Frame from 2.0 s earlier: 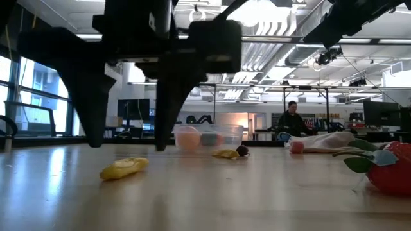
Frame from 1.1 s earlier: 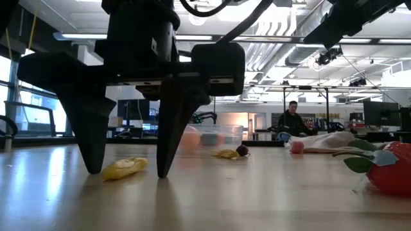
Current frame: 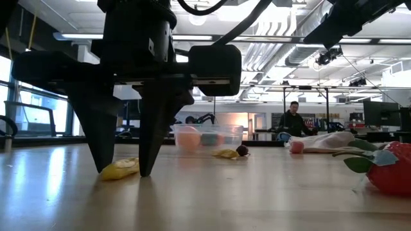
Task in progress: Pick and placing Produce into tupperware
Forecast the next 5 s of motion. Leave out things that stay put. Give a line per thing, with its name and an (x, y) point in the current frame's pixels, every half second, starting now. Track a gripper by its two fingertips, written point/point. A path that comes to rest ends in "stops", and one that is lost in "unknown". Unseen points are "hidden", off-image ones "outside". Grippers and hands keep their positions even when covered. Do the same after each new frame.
yellow toy banana: (123, 168) (122, 169) (121, 168) (127, 154) (157, 83) (198, 67) (203, 98) (202, 122) (200, 130) (200, 133) (199, 136)
robot's left gripper: (110, 175)/(141, 177) (116, 175)/(135, 177) (122, 176)/(130, 177) (122, 176)/(130, 176) (153, 94)/(160, 93) (206, 62)/(210, 62) (204, 100)/(207, 100) (203, 126)/(207, 126) (201, 130)/(204, 129) (201, 133)/(204, 133) (199, 133)/(207, 132)

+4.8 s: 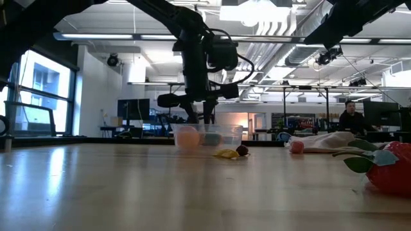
yellow toy banana: (200, 134) (198, 139) (196, 142) (196, 142) (196, 142) hidden hidden hidden hidden hidden hidden
yellow toy banana: (226, 154) (226, 154) (226, 154) (226, 154) (226, 154) (226, 154) (226, 154) (224, 154) (221, 154) (218, 154) (214, 154)
robot's left gripper: (201, 133)/(206, 133) (197, 127)/(207, 125) (204, 98)/(216, 96) (217, 122)/(229, 118) (226, 134)/(239, 130) (218, 142)/(240, 137) (211, 152)/(233, 148) (208, 158)/(230, 154) (206, 158)/(224, 156) (206, 158)/(217, 157) (207, 157)/(212, 157)

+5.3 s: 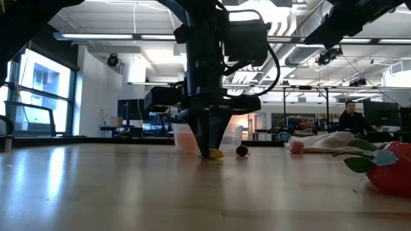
yellow toy banana: (213, 154) (209, 152) (207, 129) (205, 107) (205, 126) (203, 129) (203, 129) (202, 140) (201, 143) stops
robot's left gripper: (207, 157)/(211, 157) (205, 154)/(209, 154) (207, 78)/(210, 77) (202, 97)/(205, 97) (204, 128)/(207, 127) (202, 131)/(205, 131) (201, 131)/(204, 131) (197, 132)/(207, 131) (195, 121)/(207, 120) (198, 92)/(210, 89) (216, 98)/(229, 96)

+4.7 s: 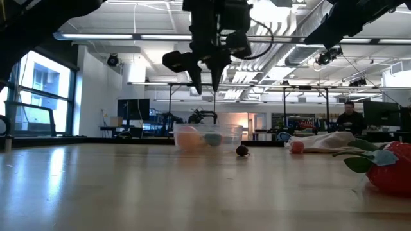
robot's left gripper: (200, 93)/(213, 91) (227, 107)/(241, 104) (232, 117)/(246, 115) (234, 137)/(249, 135) (236, 143)/(252, 142) (234, 145)/(255, 145) (236, 152)/(254, 152) (236, 152)/(252, 152) (238, 155)/(250, 155) (238, 155)/(249, 155) (240, 156)/(245, 156)

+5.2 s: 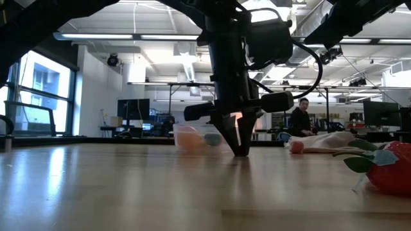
dark red cherry: (241, 151) (241, 151) (240, 114) (213, 103) (210, 121) (207, 131) (207, 131) (209, 139) (213, 141) (216, 142) (217, 143)
green toy fruit: (213, 139) (213, 139) (213, 139) (213, 139) (213, 139) (213, 139) (212, 139) (213, 139) (220, 140) (228, 140) (232, 140)
robot's left gripper: (240, 156)/(245, 156) (240, 156)/(246, 156) (239, 125)/(245, 124) (210, 101)/(215, 101) (207, 122)/(211, 122) (205, 134)/(209, 134) (205, 135)/(210, 134) (203, 132)/(212, 132) (201, 118)/(206, 118) (197, 125)/(201, 125) (197, 137)/(202, 137)

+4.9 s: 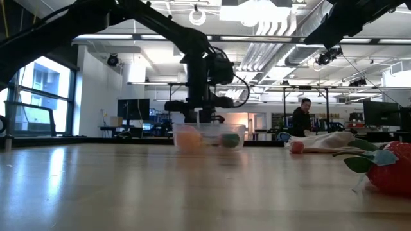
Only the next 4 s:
robot's left gripper: (197, 136)/(201, 136) (199, 138)/(203, 138) (196, 117)/(201, 117) (193, 85)/(197, 83) (193, 75)/(194, 75) (191, 92)/(192, 92) (180, 77)/(181, 77) (166, 63)/(166, 62) (158, 69)/(158, 69)

